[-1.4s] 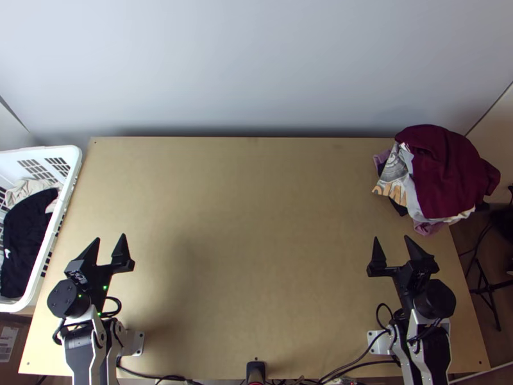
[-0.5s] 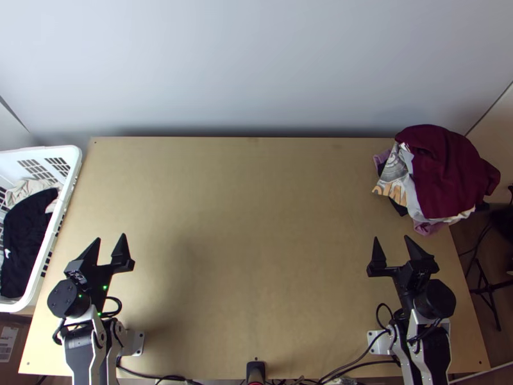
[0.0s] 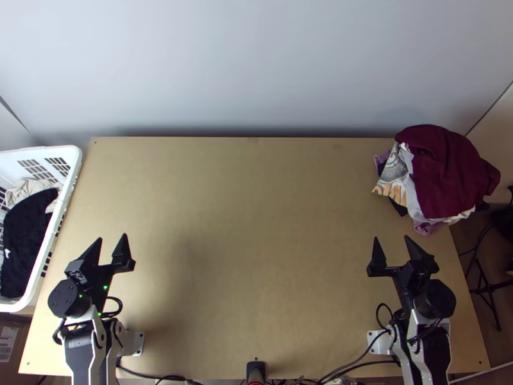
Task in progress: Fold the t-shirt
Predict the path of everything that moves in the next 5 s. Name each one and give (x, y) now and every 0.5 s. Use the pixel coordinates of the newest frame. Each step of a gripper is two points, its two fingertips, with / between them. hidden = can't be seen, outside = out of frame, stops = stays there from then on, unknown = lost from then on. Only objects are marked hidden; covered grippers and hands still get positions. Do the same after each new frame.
robot's left gripper: (105, 240)/(130, 236) (106, 240)/(131, 236) (106, 240)/(133, 237) (104, 240)/(133, 238) (102, 236)/(129, 232) (92, 216)/(120, 209) (88, 162)/(118, 155) (100, 148)/(128, 142) (63, 166)/(92, 160) (13, 197)/(41, 188) (10, 209)/(35, 200)
robot's right gripper: (373, 238)/(405, 236) (372, 238)/(404, 236) (373, 236)/(405, 234) (376, 236)/(408, 235) (386, 226)/(419, 227) (397, 191)/(433, 192) (381, 143)/(416, 143) (368, 141)/(399, 144) (352, 161)/(382, 165) (343, 176)/(373, 177) (342, 184)/(372, 184)

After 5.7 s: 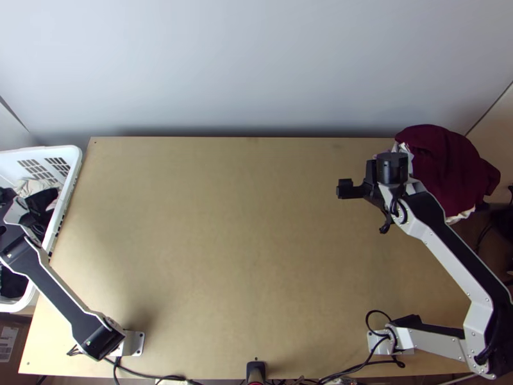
black t-shirt with chess print: (26, 227) (26, 227) (24, 222) (22, 209) (23, 194) (26, 178) (79, 169) (132, 160) (165, 178) (198, 196) (220, 207)
robot's left gripper: (34, 227)/(55, 219) (40, 215)/(40, 215) (14, 190)/(14, 190) outside outside outside (22, 56)/(22, 56) (167, 103)/(167, 103) (243, 141)/(243, 141) (300, 181)/(300, 181) (337, 191)/(337, 191)
robot's right gripper: (339, 182)/(369, 180) (339, 183)/(369, 180) (338, 183)/(367, 180) (338, 184)/(368, 182) (339, 187)/(369, 184) (336, 195)/(365, 192) (332, 203)/(361, 201) (335, 215)/(362, 215) (332, 221)/(359, 221) (338, 229)/(364, 229) (340, 235)/(366, 234)

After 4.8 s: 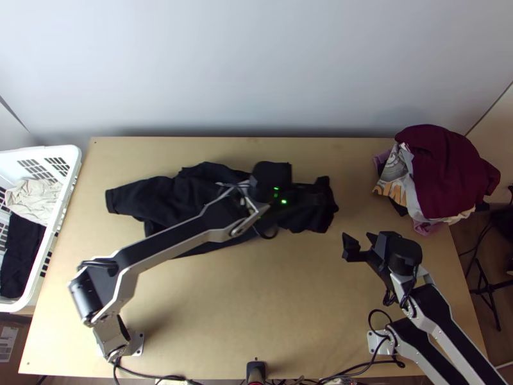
black t-shirt with chess print: (218, 206) (222, 208) (227, 210) (230, 212) (232, 211) (241, 211) (250, 207) (245, 209) (244, 210) stops
robot's left gripper: (326, 188)/(326, 188) (343, 193)/(343, 193) (343, 185)/(343, 185) (341, 180)/(341, 180) (329, 179)/(329, 179) (277, 184)/(301, 182) (223, 195)/(247, 201) (207, 242)/(223, 266) (191, 252)/(201, 279) (187, 245)/(204, 265) (198, 251)/(220, 261)
robot's right gripper: (341, 234)/(367, 233) (335, 230)/(360, 228) (316, 225)/(336, 224) (311, 210)/(326, 212) (331, 198)/(331, 198) (361, 191)/(362, 191) (375, 166)/(375, 166) (364, 161)/(364, 161) (357, 162)/(357, 162) (353, 166)/(353, 166) (350, 169)/(350, 169)

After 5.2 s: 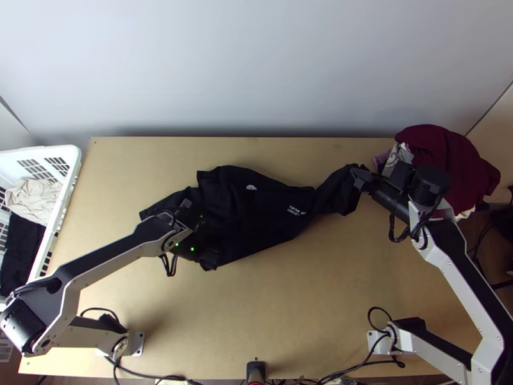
black t-shirt with chess print: (244, 213) (244, 213) (252, 201) (256, 167) (252, 123) (282, 156) (280, 186) (277, 215) (277, 224) (250, 218) (237, 222)
robot's left gripper: (200, 257)/(222, 266) (211, 257)/(211, 257) (197, 212)/(197, 212) (134, 130)/(134, 130) (86, 85)/(86, 85) (149, 147)/(149, 147) (138, 183)/(138, 183) (47, 162)/(47, 162) (17, 148)/(17, 148) (81, 154)/(81, 154) (126, 150)/(126, 150)
robot's right gripper: (350, 168)/(350, 168) (350, 168)/(350, 168) (357, 157)/(357, 157) (405, 105)/(405, 105) (451, 46)/(452, 46) (443, 45)/(443, 45) (471, 32)/(471, 32) outside outside (419, 107)/(419, 107) (341, 128)/(342, 128)

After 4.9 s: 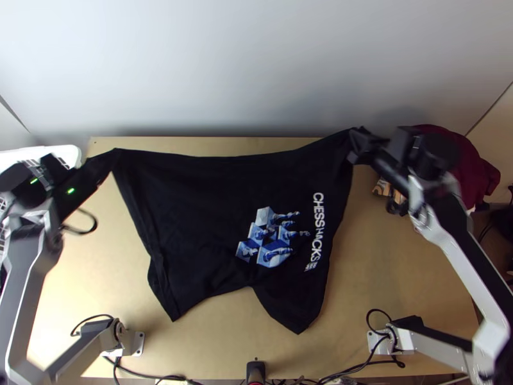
black t-shirt with chess print: (237, 221) (238, 225) (238, 208) (236, 194) (235, 206) (234, 211) (234, 214) stops
robot's left gripper: (120, 151)/(120, 151) (144, 160)/(144, 160) (145, 144)/(145, 144) (142, 138)/(142, 138) (162, 158)/(162, 158) (147, 169)/(147, 169) (141, 180)/(141, 180) (150, 204)/(162, 192) (142, 220)/(157, 208) (153, 259)/(172, 253) (161, 267)/(181, 265)
robot's right gripper: (349, 128)/(349, 128) (326, 135)/(326, 135) (329, 118)/(329, 118) (327, 112)/(327, 112) (315, 137)/(315, 137) (313, 173)/(313, 173) (314, 189)/(314, 189) (304, 195)/(323, 194) (316, 210)/(339, 209) (302, 251)/(324, 246) (299, 264)/(320, 258)

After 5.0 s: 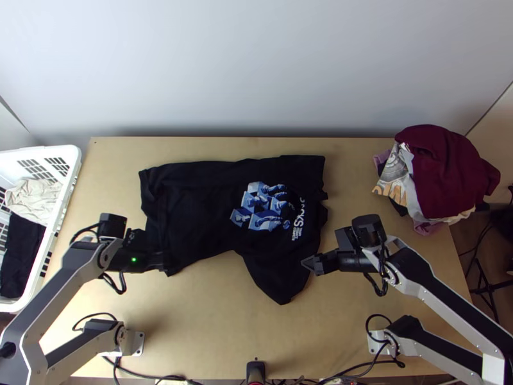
black t-shirt with chess print: (236, 215) (236, 215) (236, 215) (236, 214) (235, 208) (230, 198) (226, 192) stops
robot's left gripper: (161, 267)/(181, 265) (170, 271)/(188, 271) (171, 269)/(189, 268) (176, 258)/(176, 258) (152, 233)/(152, 233) (145, 202)/(145, 202) (148, 181)/(148, 181) (151, 177)/(151, 177) (151, 176)/(151, 175) (140, 182)/(150, 164) (131, 203)/(142, 185)
robot's right gripper: (299, 264)/(320, 258) (299, 269)/(319, 263) (286, 289)/(305, 280) (294, 275)/(294, 275) (304, 250)/(305, 250) (306, 182)/(306, 182) (308, 152)/(308, 152) (305, 161)/(305, 162) (307, 174)/(307, 174) (306, 165)/(324, 171) (322, 162)/(341, 168)

